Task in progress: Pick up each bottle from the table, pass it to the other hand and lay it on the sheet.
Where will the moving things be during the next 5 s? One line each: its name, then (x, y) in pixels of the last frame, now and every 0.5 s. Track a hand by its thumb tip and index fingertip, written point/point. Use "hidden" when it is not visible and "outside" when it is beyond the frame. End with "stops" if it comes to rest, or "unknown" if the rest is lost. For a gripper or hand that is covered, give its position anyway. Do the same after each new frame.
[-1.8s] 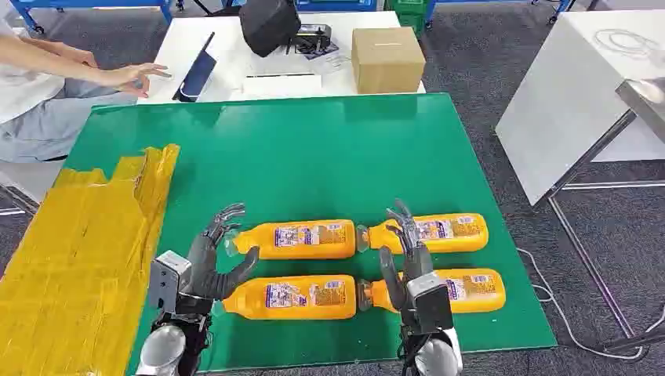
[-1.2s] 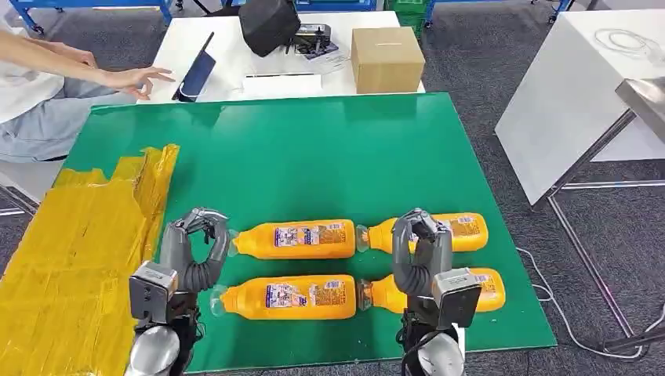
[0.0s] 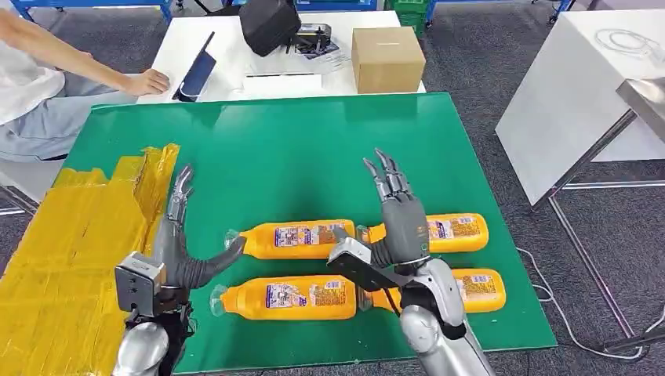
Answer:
orange detergent bottle: (294, 240) (294, 240) (294, 240) (294, 240) (294, 240) (294, 239) (297, 229) (301, 212) (305, 195) (331, 175) (312, 182)
left robot hand: (244, 239)/(190, 167) (245, 239)/(191, 166) (248, 237)/(195, 163) (258, 228)/(207, 153) (263, 227)/(215, 152) (268, 227)/(223, 152) (269, 230)/(224, 155) (267, 234)/(221, 158) (266, 237)/(218, 162) (270, 246)/(232, 173) (276, 247)/(248, 180)
right robot hand: (337, 230)/(365, 159) (332, 232)/(354, 165) (326, 237)/(340, 176) (315, 248)/(313, 199) (316, 253)/(307, 209) (321, 255)/(310, 214) (325, 250)/(319, 208) (329, 243)/(329, 198) (333, 236)/(338, 188) (343, 225)/(362, 182) (324, 234)/(346, 188)

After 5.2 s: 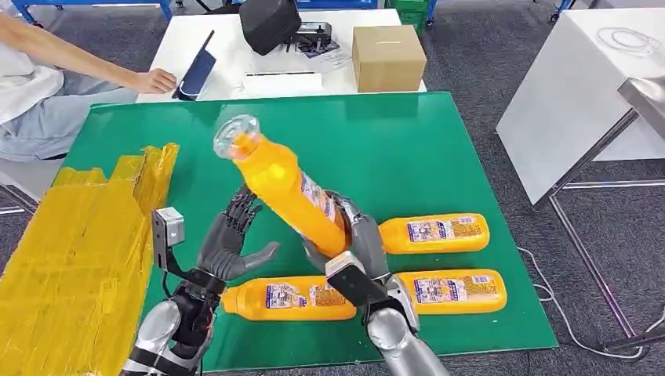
orange detergent bottle: (288, 192) (270, 204) (257, 217) (256, 220) (254, 221) (252, 223) (225, 213) (188, 204) (126, 224) (103, 254) (114, 263)
left robot hand: (279, 245)/(253, 180) (278, 244)/(251, 180) (274, 244)/(257, 179) (272, 245)/(260, 180) (269, 244)/(260, 182) (264, 241)/(258, 186) (246, 227)/(215, 187) (206, 226)/(178, 181) (153, 245)/(147, 199) (130, 271)/(137, 230) (142, 276)/(139, 228)
right robot hand: (306, 243)/(326, 192) (294, 255)/(309, 203) (284, 268)/(296, 216) (280, 270)/(292, 220) (280, 272)/(291, 221) (280, 274)/(293, 220) (281, 274)/(307, 202) (300, 271)/(345, 185) (328, 268)/(382, 180) (336, 267)/(389, 179) (326, 274)/(366, 188)
human hand on the right: (164, 91)/(176, 84) (164, 91)/(176, 84) (164, 91)/(176, 84) (164, 91)/(176, 84) (164, 91)/(176, 84) (164, 91)/(176, 84) (164, 91)/(176, 84) (164, 91)/(176, 84) (164, 91)/(176, 84) (164, 91)/(176, 84) (148, 103)/(158, 99)

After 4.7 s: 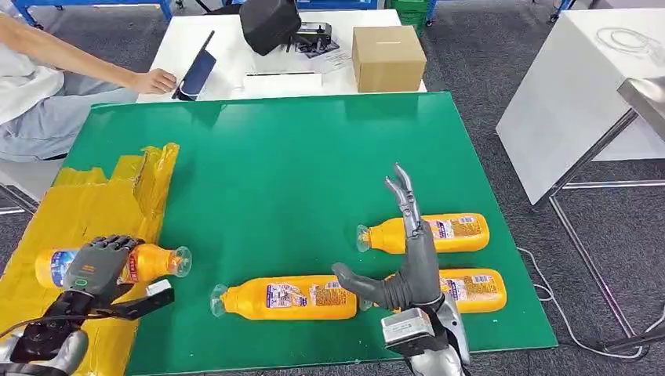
orange detergent bottle: (109, 265) (117, 261) (125, 257) (122, 253) (72, 260) (54, 155) (103, 105) (167, 76) stops
orange detergent bottle: (288, 298) (288, 298) (288, 298) (288, 298) (288, 298) (288, 291) (287, 285) (286, 279) (303, 243) (337, 196) (336, 198)
left robot hand: (130, 283)/(140, 241) (149, 272)/(138, 220) (169, 262)/(135, 199) (178, 252)/(122, 175) (186, 249)/(131, 167) (191, 248)/(135, 167) (196, 250)/(142, 168) (203, 251)/(152, 168) (216, 252)/(178, 172) (224, 251)/(204, 178) (233, 246)/(225, 176)
right robot hand: (336, 267)/(387, 179) (320, 278)/(352, 194) (304, 289)/(318, 209) (293, 307)/(290, 239) (302, 318)/(288, 259) (312, 317)/(295, 258) (312, 309)/(298, 256) (310, 301)/(298, 256) (320, 275)/(324, 229) (341, 243)/(369, 196) (337, 245)/(369, 198)
human hand on the right: (164, 91)/(176, 84) (138, 110)/(147, 110) (111, 129)/(118, 135) (88, 208)/(81, 223) (66, 224)/(40, 250) (83, 160)/(89, 172) (123, 124)/(139, 135) (166, 100)/(184, 115) (165, 99)/(183, 117) (160, 96)/(174, 113) (155, 94)/(164, 109)

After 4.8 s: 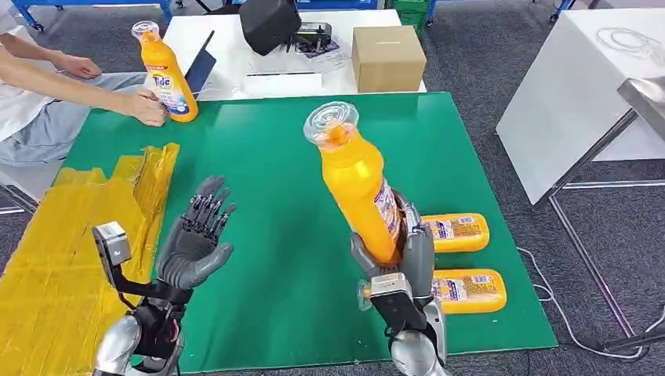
orange detergent bottle: (359, 187) (302, 214) (245, 241) (245, 240) (245, 240) (241, 237) (217, 217) (166, 208) (154, 211) (156, 219) (158, 227)
left robot hand: (230, 245)/(220, 178) (237, 247)/(233, 175) (245, 249)/(245, 171) (245, 249)/(250, 177) (244, 248)/(253, 192) (243, 244)/(238, 197) (244, 224)/(221, 186) (205, 231)/(190, 180) (197, 231)/(187, 182) (191, 239)/(185, 193) (184, 247)/(184, 203)
right robot hand: (353, 236)/(391, 191) (313, 259)/(336, 209) (272, 281)/(281, 227) (273, 281)/(281, 226) (273, 281)/(280, 226) (273, 281)/(285, 222) (277, 280)/(310, 199) (315, 265)/(370, 183) (321, 264)/(378, 181) (324, 262)/(380, 179) (327, 260)/(382, 177)

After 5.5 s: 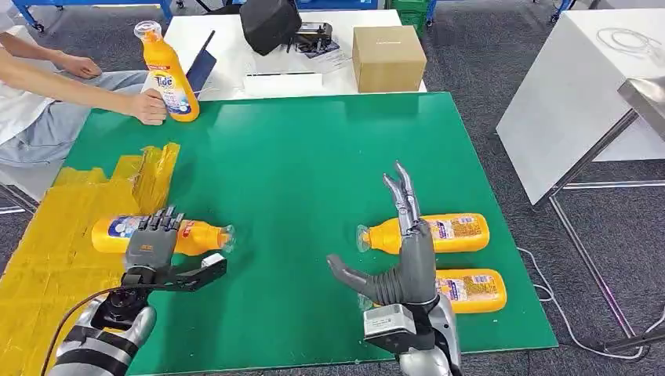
orange detergent bottle: (160, 236) (163, 239) (162, 252) (152, 250) (96, 259) (108, 171) (59, 125) (115, 104) (152, 96) stops
orange detergent bottle: (426, 234) (426, 234) (426, 234) (426, 234) (426, 234) (426, 234) (426, 234) (424, 230) (409, 222) (383, 188) (338, 181)
left robot hand: (177, 254)/(182, 214) (192, 254)/(191, 200) (201, 237)/(155, 170) (210, 253)/(164, 175) (222, 256)/(182, 174) (229, 254)/(194, 173) (234, 253)/(202, 172) (240, 254)/(209, 173) (245, 263)/(218, 183) (251, 274)/(233, 192) (257, 270)/(248, 185)
right robot hand: (330, 258)/(384, 176) (330, 258)/(384, 177) (332, 258)/(389, 178) (347, 255)/(374, 183) (399, 252)/(414, 192) (427, 248)/(437, 194) (446, 251)/(445, 204) (452, 250)/(445, 209) (438, 248)/(434, 206) (402, 226)/(417, 179) (355, 226)/(377, 178)
human hand on the right: (159, 95)/(166, 106) (146, 97)/(152, 107) (103, 178)/(103, 200) (117, 214)/(105, 240) (97, 220)/(68, 255) (78, 162)/(79, 195) (61, 143)/(84, 168) (118, 129)/(140, 149) (133, 114)/(144, 128) (122, 76)/(128, 84) (110, 64)/(116, 73)

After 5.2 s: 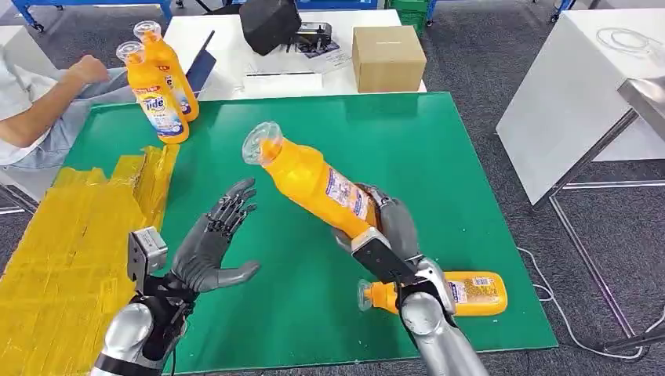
orange detergent bottle: (317, 187) (295, 201) (268, 211) (247, 211) (245, 209) (245, 211) (247, 211) (247, 211) (221, 195) (174, 196) (148, 215)
left robot hand: (259, 265)/(253, 180) (258, 258)/(250, 182) (262, 252)/(254, 182) (270, 247)/(266, 181) (268, 245)/(267, 177) (265, 243)/(261, 169) (266, 241)/(263, 172) (267, 239)/(262, 181) (250, 219)/(223, 168) (190, 219)/(179, 169) (164, 235)/(166, 191)
right robot hand: (336, 233)/(356, 185) (318, 245)/(335, 196) (298, 254)/(311, 203) (280, 256)/(293, 203) (276, 254)/(290, 202) (275, 257)/(288, 205) (274, 258)/(289, 206) (274, 258)/(290, 206) (281, 262)/(306, 184) (311, 257)/(349, 173) (337, 250)/(383, 166)
human hand on the right: (103, 68)/(109, 78) (126, 82)/(134, 90) (141, 92)/(151, 99) (143, 94)/(155, 101) stops
human hand on the left: outside outside outside (100, 55)/(115, 71) (115, 79)/(130, 72) (120, 81)/(133, 73) stops

